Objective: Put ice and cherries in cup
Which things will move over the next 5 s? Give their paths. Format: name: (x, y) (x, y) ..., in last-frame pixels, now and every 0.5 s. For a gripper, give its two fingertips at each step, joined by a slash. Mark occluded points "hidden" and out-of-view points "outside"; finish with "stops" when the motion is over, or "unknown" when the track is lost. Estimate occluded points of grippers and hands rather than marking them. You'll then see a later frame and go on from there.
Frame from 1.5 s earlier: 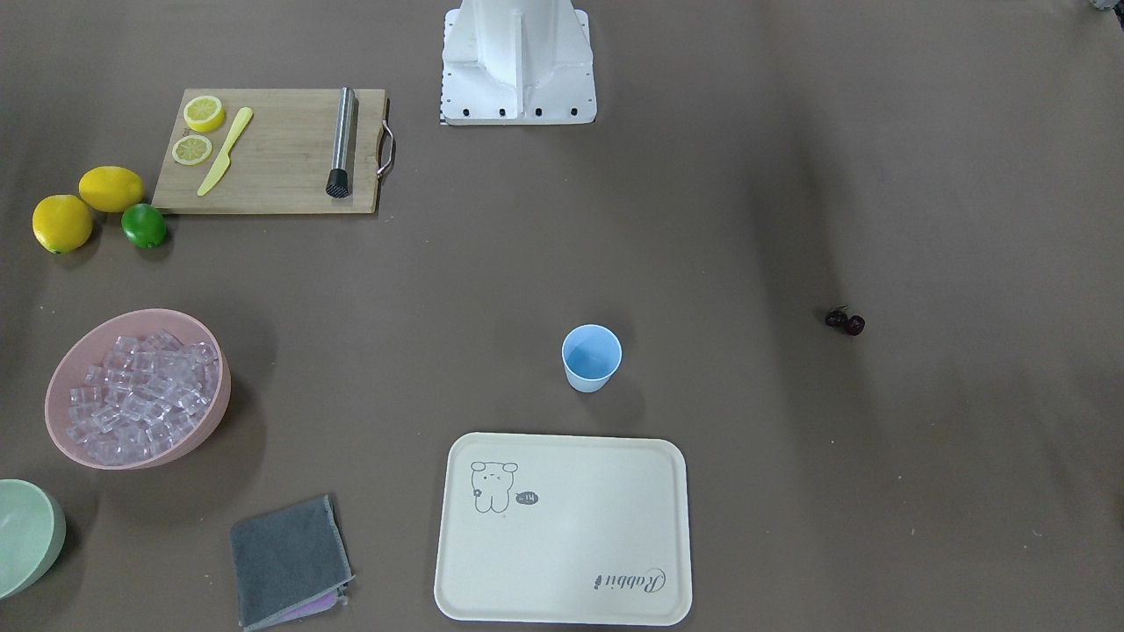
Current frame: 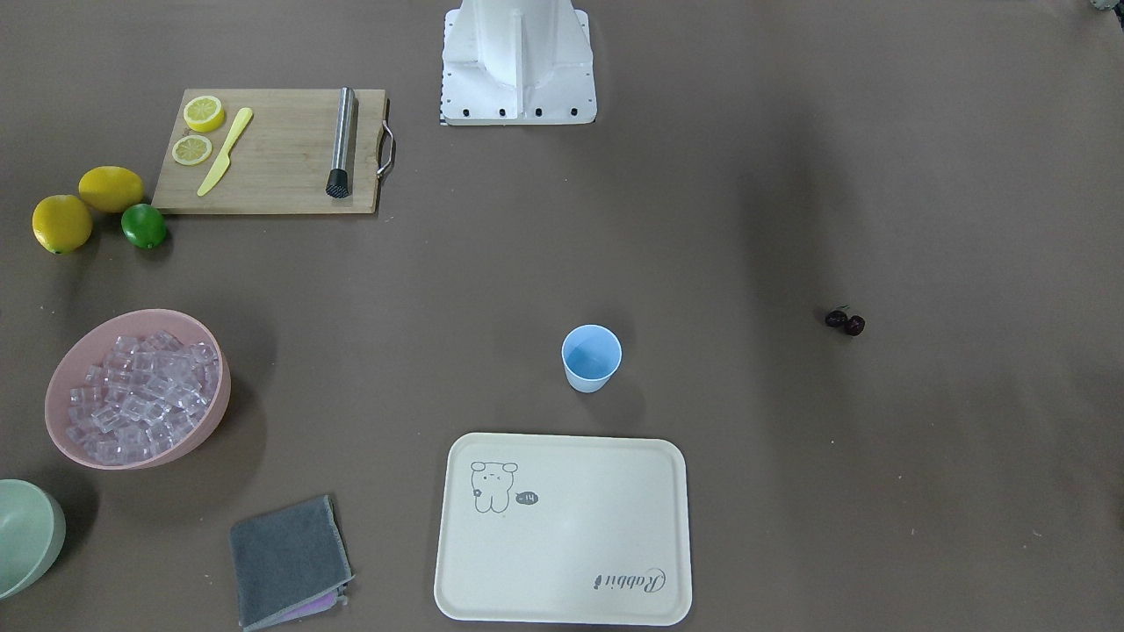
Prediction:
clear ice cube: (144, 384) (144, 384) (144, 384) (144, 384) (144, 384) (144, 384) (184, 378) (223, 372) hidden hidden (571, 332)
robot's right gripper: outside (141, 360)/(63, 390) (179, 366)/(107, 397) (186, 371)/(122, 400) (181, 379)/(139, 398) (178, 381)/(146, 395) (179, 382)/(145, 397) (277, 360)/(240, 367) (444, 324)/(410, 322) (556, 324)/(525, 313) (593, 328)/(564, 316)

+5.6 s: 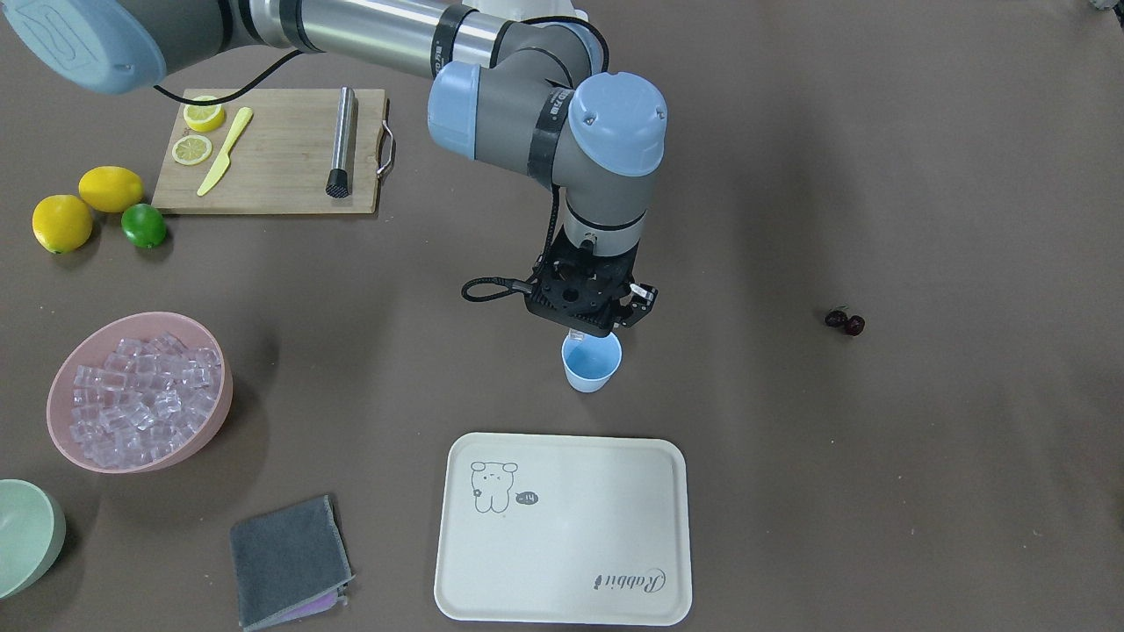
clear ice cube: (585, 335) (589, 354) (592, 365) stops
robot's right gripper: (603, 329)/(573, 319) (618, 331)/(561, 312) (578, 326)/(511, 307) (406, 331)/(334, 332) (201, 362)/(122, 381) (148, 373)/(73, 394) (153, 367)/(88, 384) (159, 359)/(114, 370) (162, 358)/(124, 366) (157, 361)/(138, 365) (158, 363)/(138, 368)

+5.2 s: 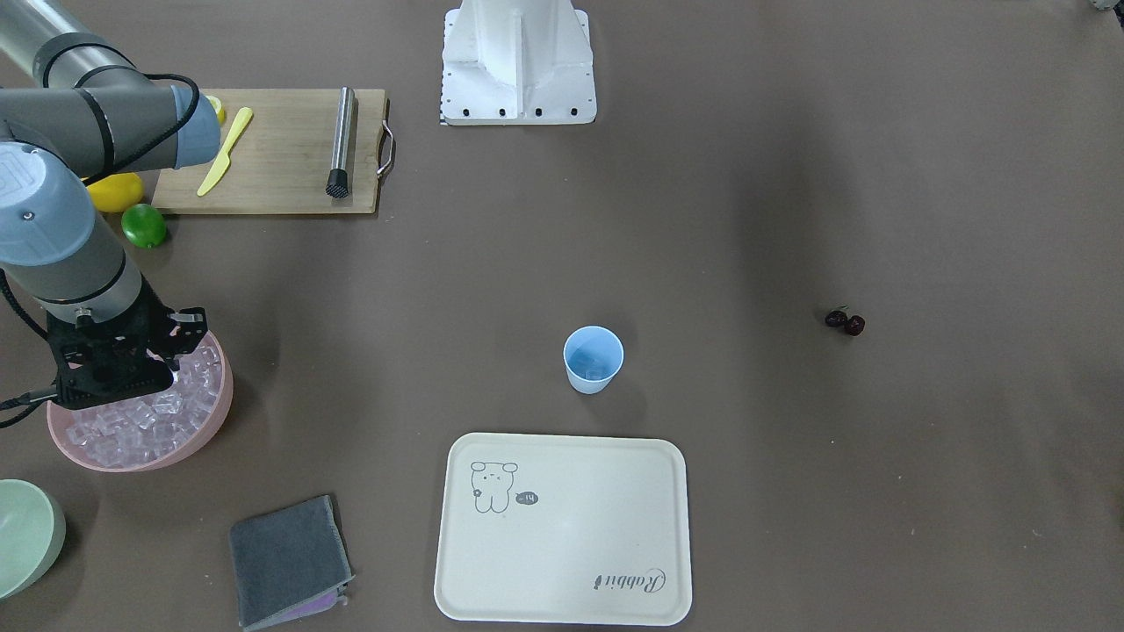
robot's left gripper: outside outside outside outside outside outside outside outside (1045, 305)/(975, 307) (883, 315)/(818, 309) (871, 309)/(809, 300)
robot's right gripper: (175, 364)/(155, 368) (347, 344)/(328, 345) (535, 330)/(518, 327) (598, 327)/(581, 324) (603, 327)/(582, 324) (602, 328)/(534, 319) (441, 359)/(366, 357) (194, 373)/(108, 390) outside outside outside

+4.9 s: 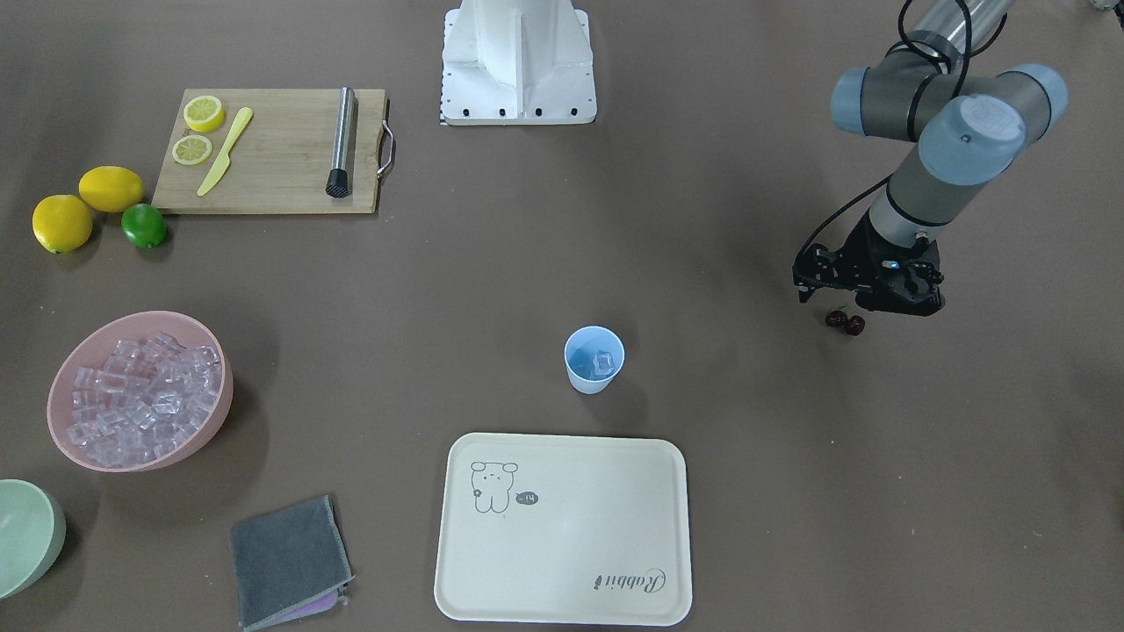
pair of dark red cherries: (845, 321) (845, 321) (845, 321) (845, 321) (845, 321) hidden hidden hidden hidden (585, 360) (585, 360)
robot's left gripper: (867, 310)/(804, 302) (877, 327)/(818, 313) (858, 341)/(811, 328) (850, 341)/(829, 334) (857, 340)/(841, 336) (816, 350)/(799, 346) (688, 366)/(669, 364) (607, 350)/(587, 347) (616, 342)/(565, 335) (731, 329)/(659, 322) (978, 314)/(904, 306)

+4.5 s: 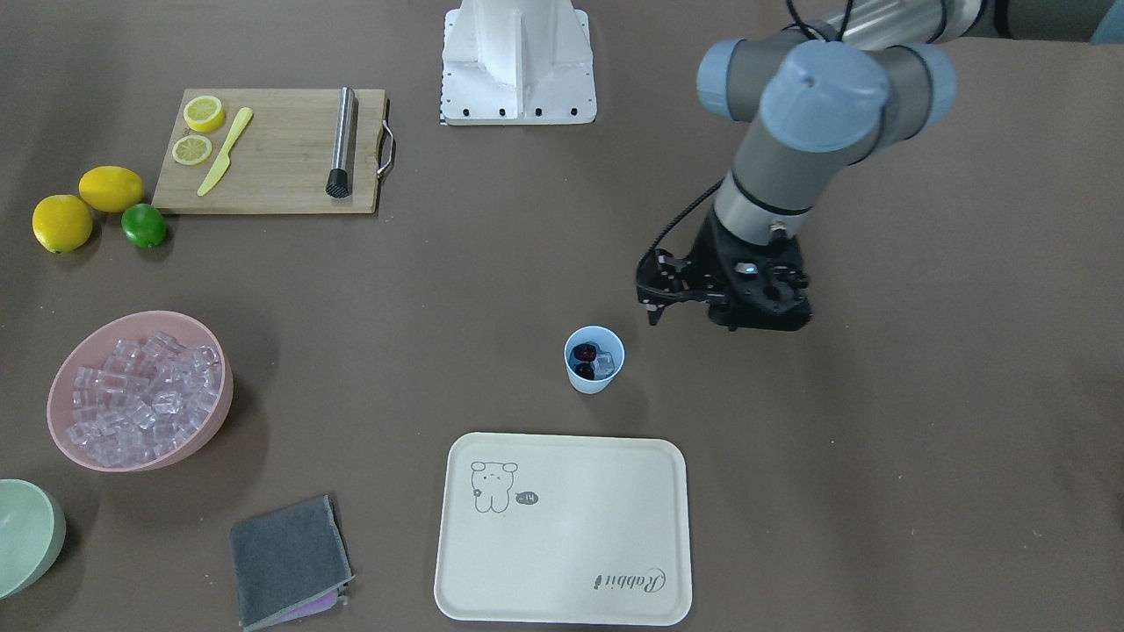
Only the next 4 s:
robot's left gripper: (728, 329)/(656, 322) (974, 315)/(900, 306) outside/(1100, 231) outside outside stops

